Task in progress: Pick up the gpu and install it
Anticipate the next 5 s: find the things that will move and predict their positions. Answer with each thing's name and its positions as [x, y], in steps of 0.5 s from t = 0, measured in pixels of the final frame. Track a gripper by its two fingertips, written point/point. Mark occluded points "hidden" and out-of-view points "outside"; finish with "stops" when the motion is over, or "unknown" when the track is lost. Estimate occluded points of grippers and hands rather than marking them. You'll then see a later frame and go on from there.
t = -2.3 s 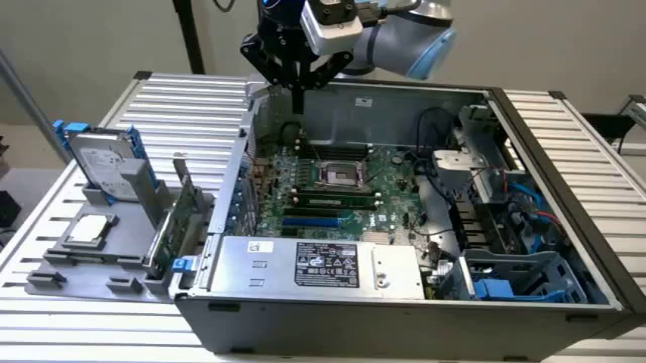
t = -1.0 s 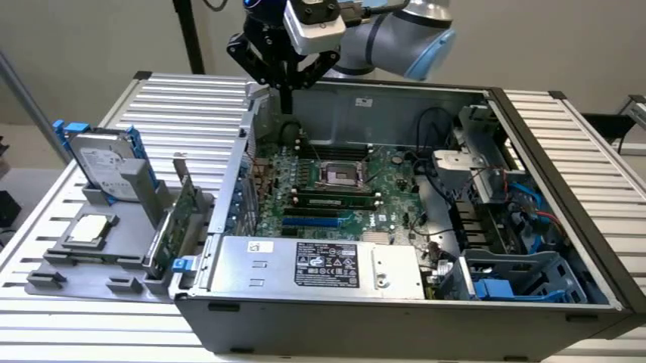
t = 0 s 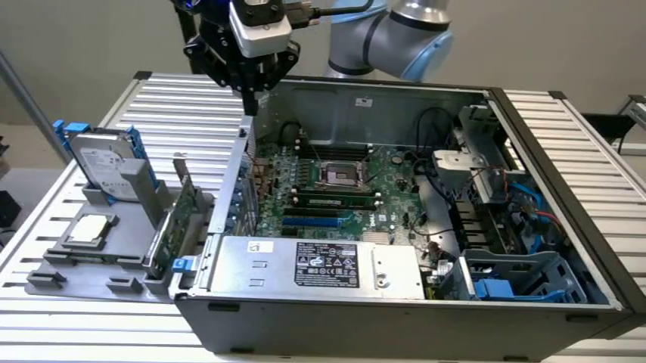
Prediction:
gripper: [251, 114]/[251, 114] [233, 116]/[233, 116] [215, 120]/[215, 120] [202, 124]/[201, 124] [189, 130]/[189, 129] [179, 136]/[179, 136] [169, 143]/[169, 143] [158, 149]/[157, 149] [143, 153]/[142, 153] stops

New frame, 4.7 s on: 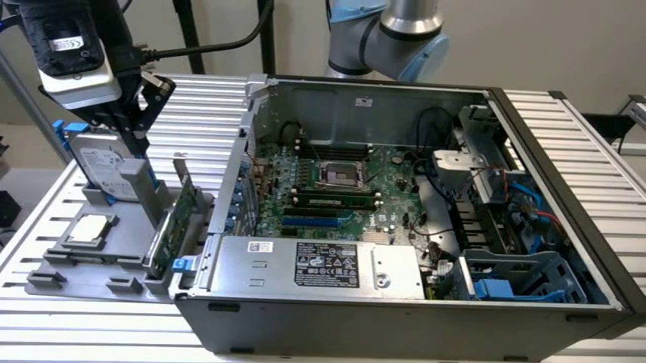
gripper: [143, 153]/[142, 153] [143, 153]/[142, 153] [144, 153]/[141, 153] [154, 153]/[130, 152] [157, 155]/[125, 153] [158, 161]/[126, 159] [160, 167]/[128, 166] [161, 174]/[130, 173] [162, 182]/[131, 180] [164, 188]/[133, 186] [165, 194]/[135, 192]

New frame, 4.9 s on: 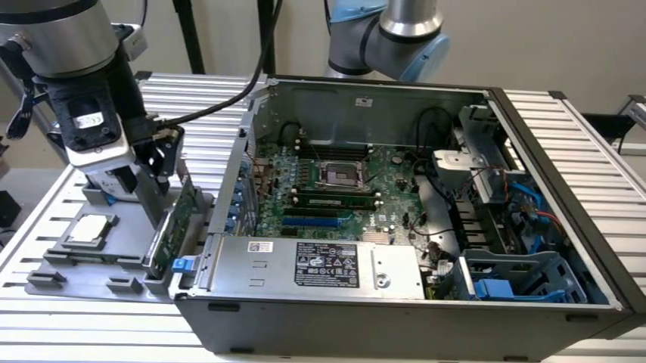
gripper: [165, 193]/[135, 191] [167, 198]/[137, 196] [169, 202]/[140, 201] [171, 207]/[142, 205] [173, 212]/[144, 209] [175, 216]/[147, 214] [176, 220]/[149, 218] [178, 224]/[152, 221] [181, 225]/[155, 222] stops

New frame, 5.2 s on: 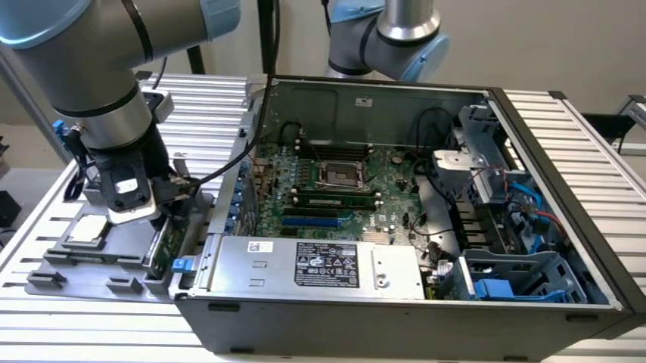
green graphics card: [173, 224] [173, 224] [173, 224] [171, 224] [171, 224] [171, 224] [171, 225] [171, 227] [169, 225] [167, 222] [162, 214]
gripper: [183, 228]/[158, 225] [179, 227]/[163, 225] [179, 226]/[164, 225] [178, 226]/[165, 225] [177, 226]/[166, 225] [177, 226]/[165, 225] [177, 226]/[165, 226] [177, 225]/[165, 226] [176, 225]/[165, 225] [174, 220]/[162, 220] [170, 211]/[157, 211]

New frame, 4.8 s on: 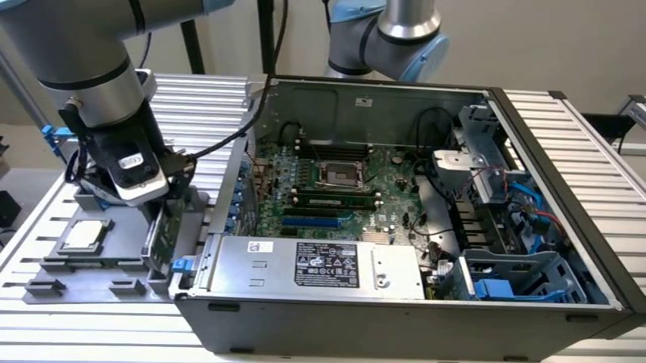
green graphics card: [164, 217] [159, 209] [156, 201] [152, 193] [152, 181] [152, 170] [154, 157] [166, 144] [182, 139] [200, 135] [221, 135]
gripper: [172, 215]/[159, 215] [167, 205]/[154, 205] [163, 194]/[150, 194] [160, 182]/[146, 183] [157, 170]/[143, 170] [156, 156]/[141, 156] [162, 141]/[146, 141] [174, 126]/[158, 126] [190, 114]/[174, 114] [210, 112]/[193, 112] [231, 113]/[215, 112]

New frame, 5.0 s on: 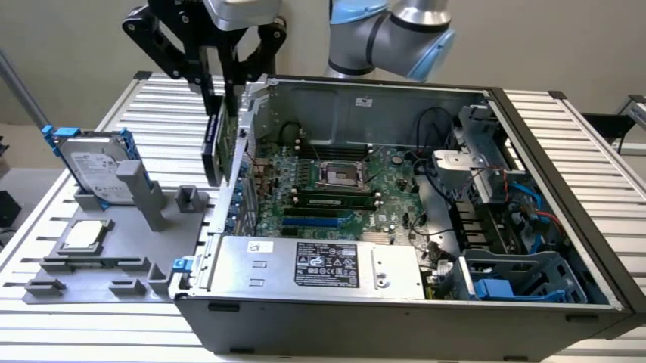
green graphics card: [221, 135] [241, 137] [263, 140] [287, 142] [303, 146] [319, 150] [335, 154] [345, 157] [354, 160] [362, 163] [369, 165]
gripper: [231, 113]/[215, 112] [253, 113]/[237, 113] [275, 114]/[259, 114] [295, 117]/[280, 117] [312, 122]/[297, 122] [327, 127]/[312, 127] [341, 131]/[326, 131] [353, 134]/[339, 134] [364, 137]/[350, 137] [371, 140]/[357, 140] [376, 144]/[362, 143]

